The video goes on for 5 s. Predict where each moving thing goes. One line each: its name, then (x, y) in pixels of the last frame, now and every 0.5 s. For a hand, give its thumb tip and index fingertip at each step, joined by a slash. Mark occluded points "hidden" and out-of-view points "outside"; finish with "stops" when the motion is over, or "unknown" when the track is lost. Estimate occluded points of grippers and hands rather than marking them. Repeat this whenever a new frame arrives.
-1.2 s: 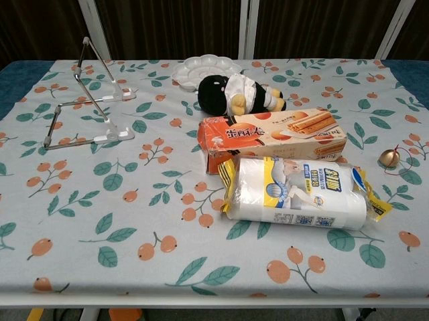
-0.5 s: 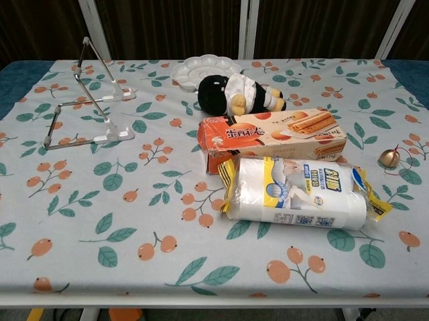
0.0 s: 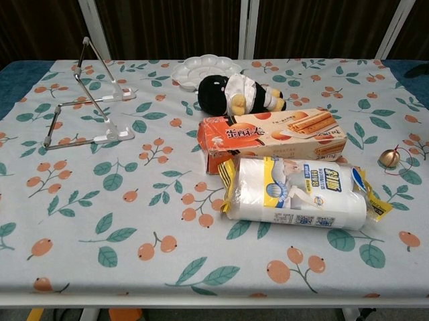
small brass bell with red string: (389, 159) (389, 159) (389, 159) (389, 159) (389, 159) (389, 159) (389, 159) (390, 160) (390, 155) (406, 114) (417, 102)
black and grey robot hand: (428, 127)/(406, 76) (410, 159)/(386, 126) (404, 156)/(388, 136) (398, 153)/(387, 141) (397, 152)/(387, 145) (397, 154)/(390, 148) (398, 154)/(393, 150) (398, 154)/(394, 150) (398, 149)/(395, 145) (417, 108)/(413, 103) (428, 95)/(426, 90)

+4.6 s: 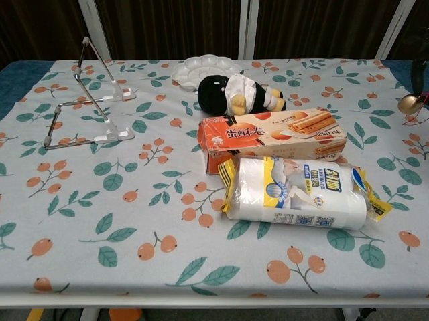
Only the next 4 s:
small brass bell with red string: (410, 104) (419, 102) (428, 108) (424, 110) (404, 145) (394, 157) (388, 163) stops
black and grey robot hand: (422, 98)/(418, 93) (428, 94)/(428, 90) (428, 101)/(428, 96) (428, 104)/(428, 99) (414, 138)/(410, 134) (404, 153)/(402, 148) (403, 158)/(389, 131) (410, 152)/(375, 92) outside

